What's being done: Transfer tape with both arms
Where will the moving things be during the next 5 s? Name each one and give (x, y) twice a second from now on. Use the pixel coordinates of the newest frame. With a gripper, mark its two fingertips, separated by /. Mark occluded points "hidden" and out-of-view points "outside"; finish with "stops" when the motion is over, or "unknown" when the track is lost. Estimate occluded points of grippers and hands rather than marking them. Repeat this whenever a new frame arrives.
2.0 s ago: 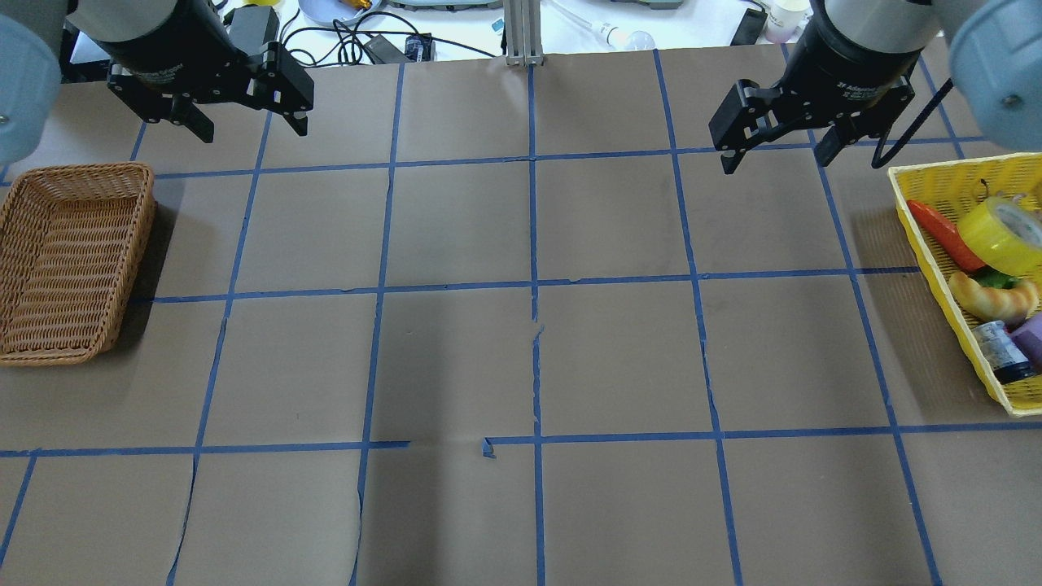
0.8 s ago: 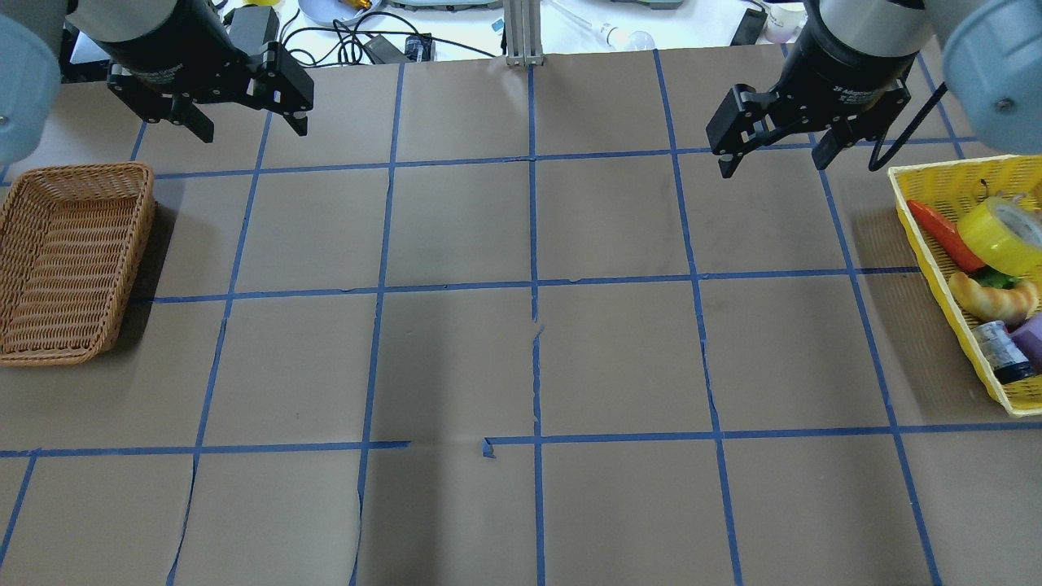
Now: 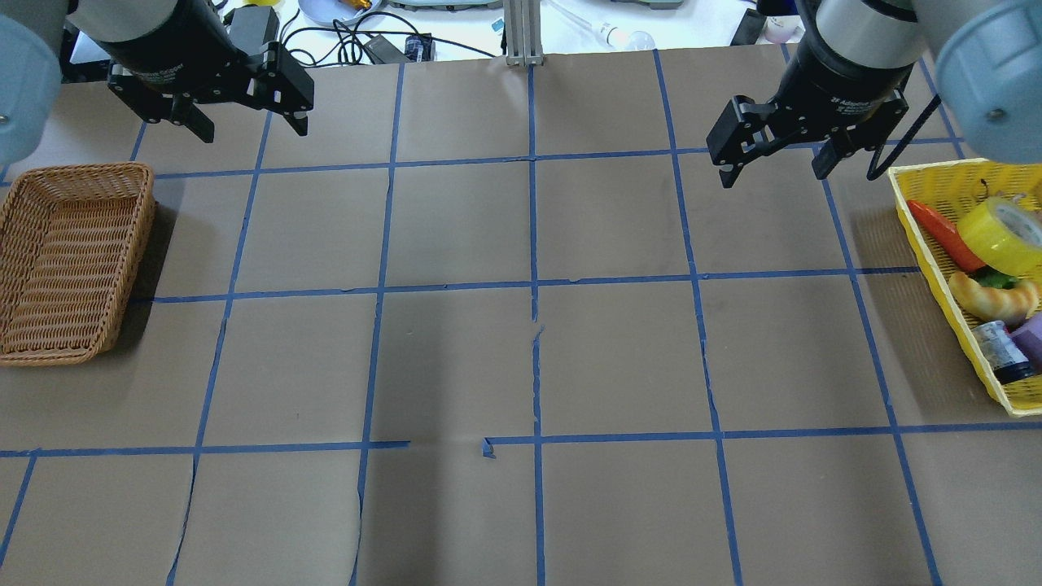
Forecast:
yellow tape roll: (1005, 236) (1005, 236) (1005, 236) (1005, 236) (1005, 236) (1005, 236) (1005, 236) (1005, 236) (1004, 237) (1001, 237) (1016, 205)
robot's left gripper: (215, 135)/(301, 128) (215, 136)/(302, 129) (216, 136)/(302, 129) (216, 136)/(302, 129) (214, 138)/(301, 131) (213, 160)/(300, 153) stops
robot's right gripper: (727, 180)/(813, 173) (730, 180)/(816, 172) (730, 181)/(816, 173) (739, 183)/(826, 174) (757, 167)/(843, 159) (865, 146)/(952, 143) (1000, 179)/outside (1015, 212)/outside (987, 233)/(1033, 223) (988, 241)/(1005, 238) (1013, 201)/(1027, 199)

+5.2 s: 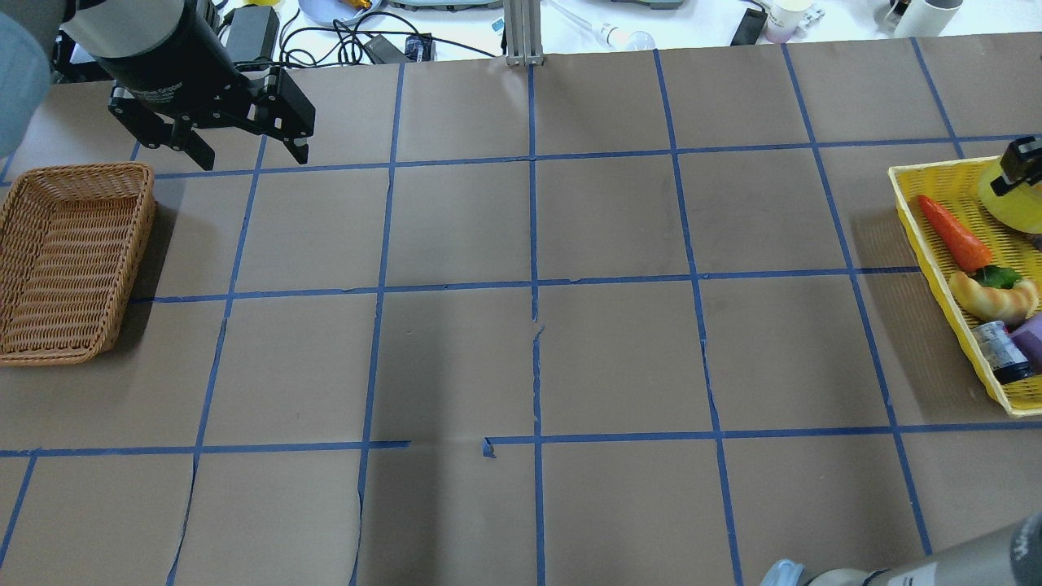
yellow tape roll: (1021, 195) (818, 178) (672, 182) (588, 187) (541, 192) (529, 200) stops
robot's left gripper: (215, 163)/(302, 157) (215, 163)/(302, 157) (215, 164)/(302, 157) (214, 164)/(301, 157) (213, 164)/(301, 157) (213, 164)/(300, 158) (224, 155)/(308, 148) (299, 143)/(370, 132) (410, 159)/(471, 152) (466, 180)/(519, 174) (478, 194)/(522, 188)
robot's right gripper: (994, 186)/(1009, 184) (780, 160)/(796, 161) (628, 163)/(642, 167) (547, 170)/(559, 174) (506, 172)/(517, 178) (499, 177)/(517, 185) (512, 136)/(568, 152) (645, 120)/(715, 129) (702, 149)/(781, 154) (697, 162)/(779, 169) (699, 169)/(782, 176)

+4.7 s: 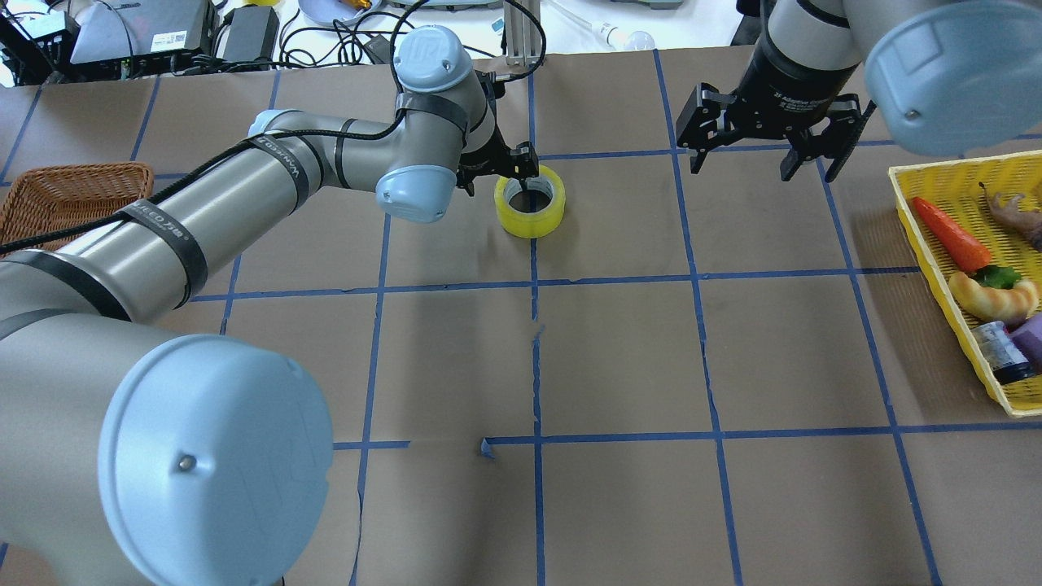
yellow tape roll: (529, 200) (529, 200) (507, 176) (352, 155) (128, 178) (48, 213) (59, 235) (71, 243) stops
robot's left gripper: (472, 187)/(522, 181) (491, 200)/(514, 196) (479, 179)/(492, 177) (317, 145)/(331, 143) (71, 169)/(85, 169) outside (18, 224)/(30, 225) (9, 201)/(42, 204) (58, 110)/(122, 114) (199, 110)/(280, 109) (237, 170)/(325, 167)
robot's right gripper: (697, 167)/(780, 174) (703, 173)/(787, 180) (706, 181)/(791, 187) (707, 184)/(792, 190) (713, 186)/(799, 190) (720, 191)/(807, 191) (720, 191)/(807, 191) (727, 210)/(814, 206) (730, 217)/(817, 210) stops

